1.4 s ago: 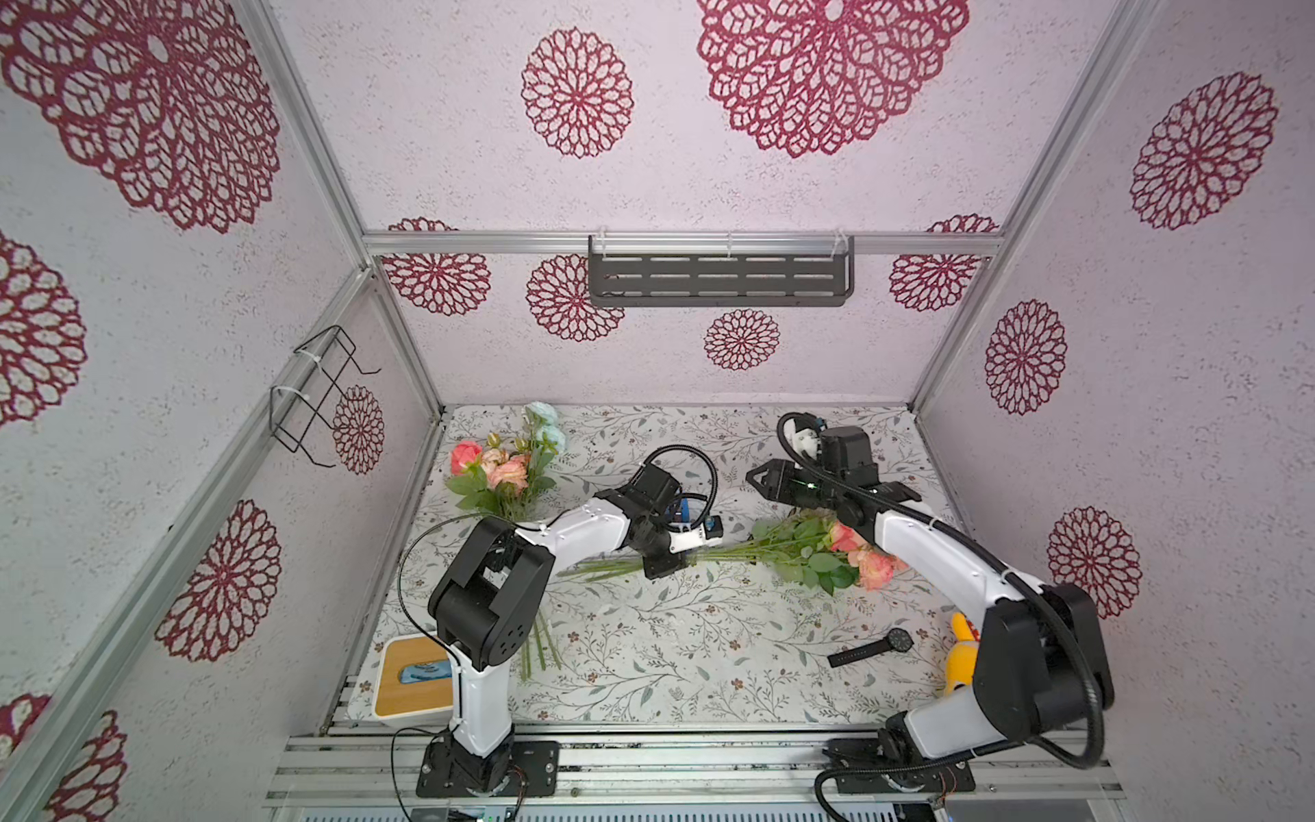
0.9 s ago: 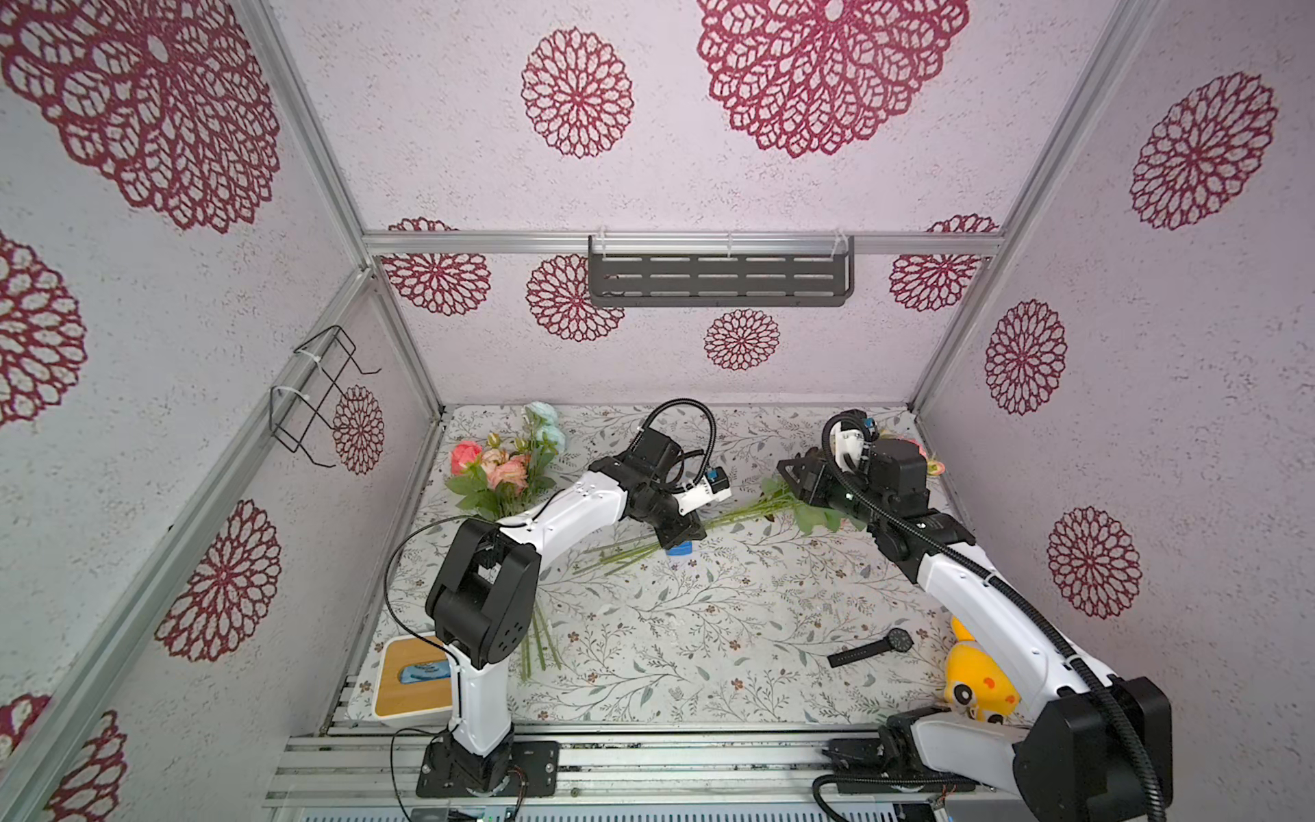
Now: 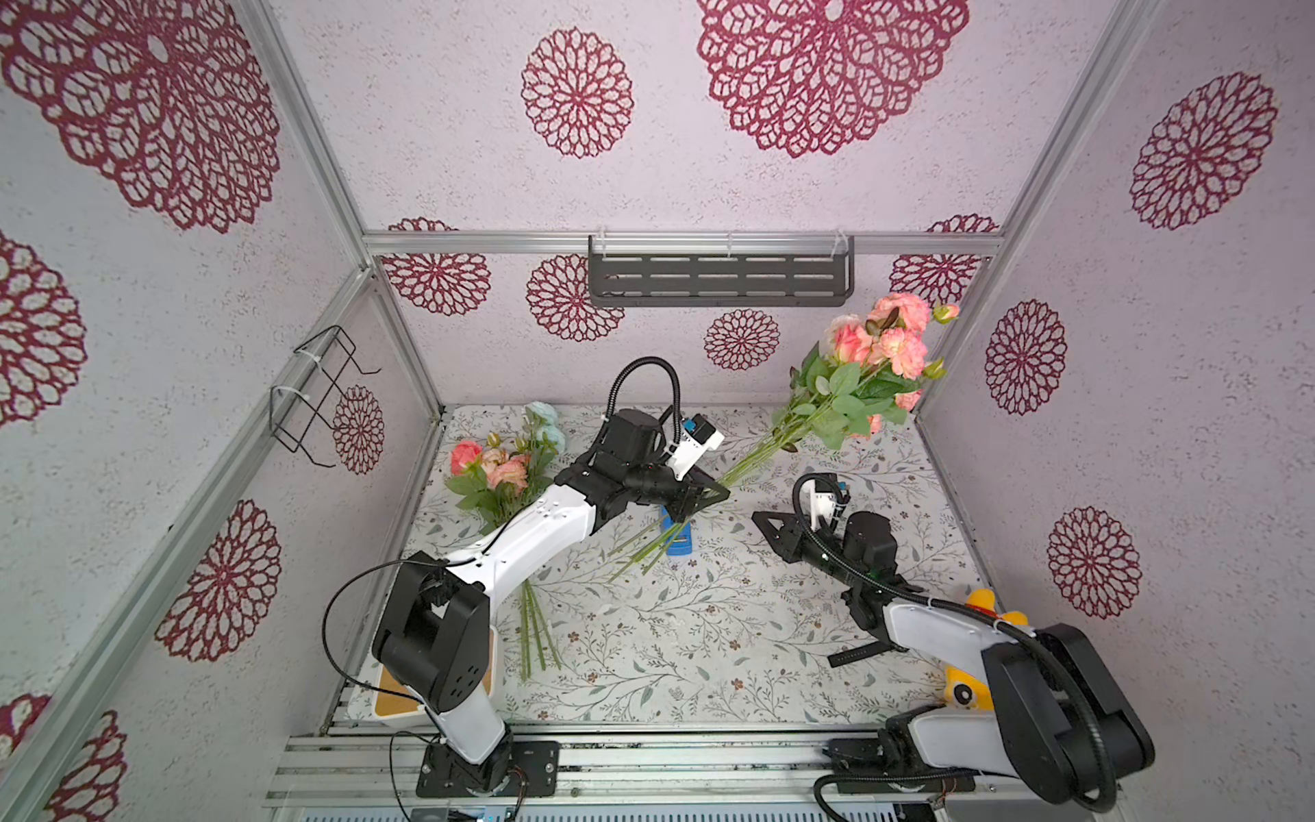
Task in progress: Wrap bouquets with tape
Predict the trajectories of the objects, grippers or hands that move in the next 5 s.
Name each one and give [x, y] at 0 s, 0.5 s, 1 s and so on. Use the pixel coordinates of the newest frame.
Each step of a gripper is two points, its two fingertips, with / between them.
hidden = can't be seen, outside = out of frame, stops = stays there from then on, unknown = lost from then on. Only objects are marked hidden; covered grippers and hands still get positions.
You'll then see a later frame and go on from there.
pink rose bouquet: [826, 409] [812, 386] [785, 368] [787, 364] [789, 362] [785, 358] [775, 349] [783, 361] [779, 366] [777, 380] [781, 428]
robot's left gripper: [724, 491]/[727, 494] [722, 487]/[724, 490] [705, 483]/[707, 485] [706, 479]/[707, 481] [705, 478]/[707, 480] [705, 478]/[707, 480] [704, 474]/[706, 476] [710, 481]/[712, 483] [713, 482]/[714, 484] [721, 490]/[722, 491] [716, 490]/[737, 507]
robot's right gripper: [753, 515]/[760, 515] [740, 468]/[744, 468] [714, 459]/[717, 457] [711, 462]/[713, 460] [716, 467]/[717, 466] [716, 460]/[717, 459] [707, 458]/[708, 456] [702, 453]/[702, 451] [698, 451]/[698, 450] [697, 455]/[697, 455] [730, 503]/[733, 504]

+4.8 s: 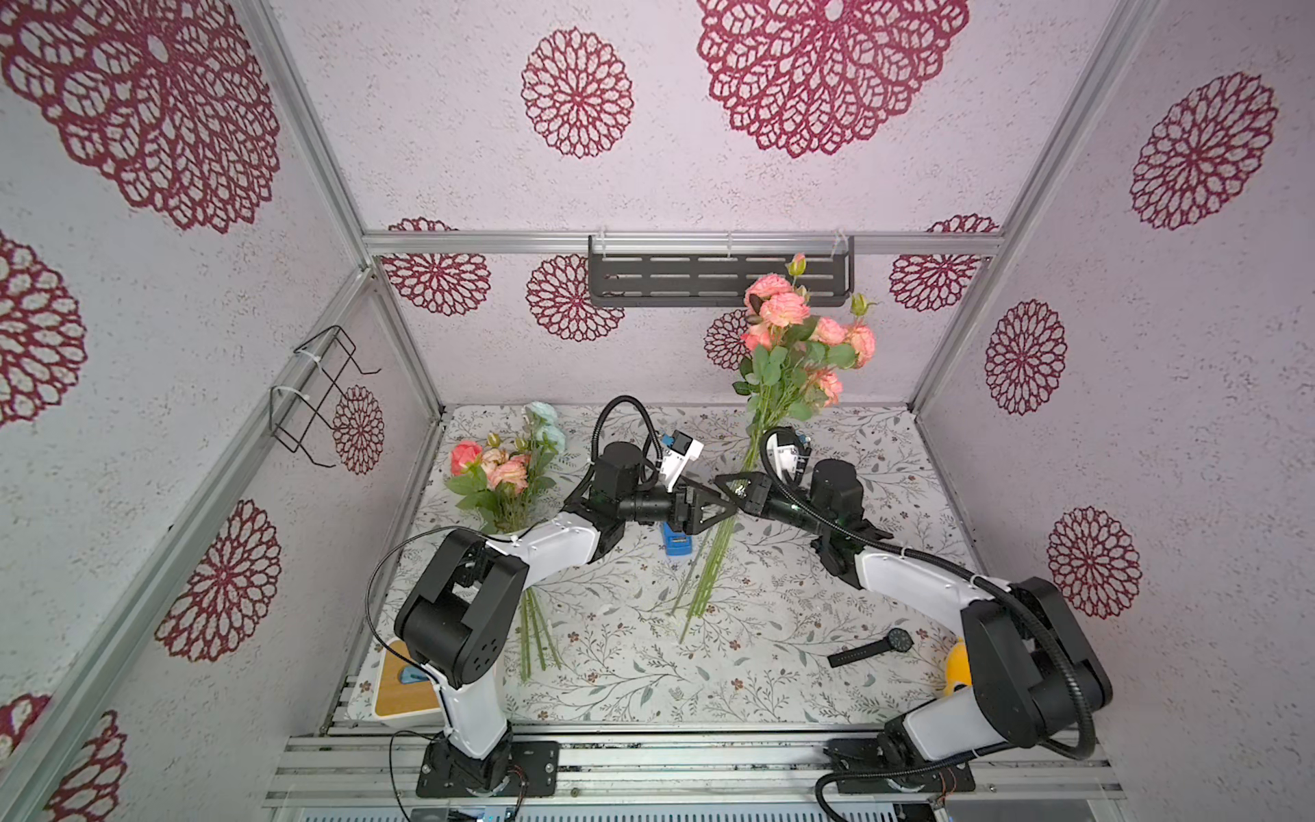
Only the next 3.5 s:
pink rose bouquet: [777, 397] [791, 476] [808, 487] [822, 489] [826, 495] stops
robot's left gripper: [719, 497]/[734, 508] [701, 480]/[730, 496] [681, 478]/[717, 494] [675, 481]/[712, 497] [667, 484]/[706, 500] [543, 447]/[595, 455] [461, 507]/[512, 500] [456, 514]/[506, 504]
robot's right gripper: [715, 480]/[717, 480] [765, 546]/[768, 547] [800, 556]/[804, 557] [825, 556]/[829, 557] [818, 555]/[844, 559] [851, 480]/[903, 492] [876, 512]/[926, 526] [840, 525]/[891, 530]

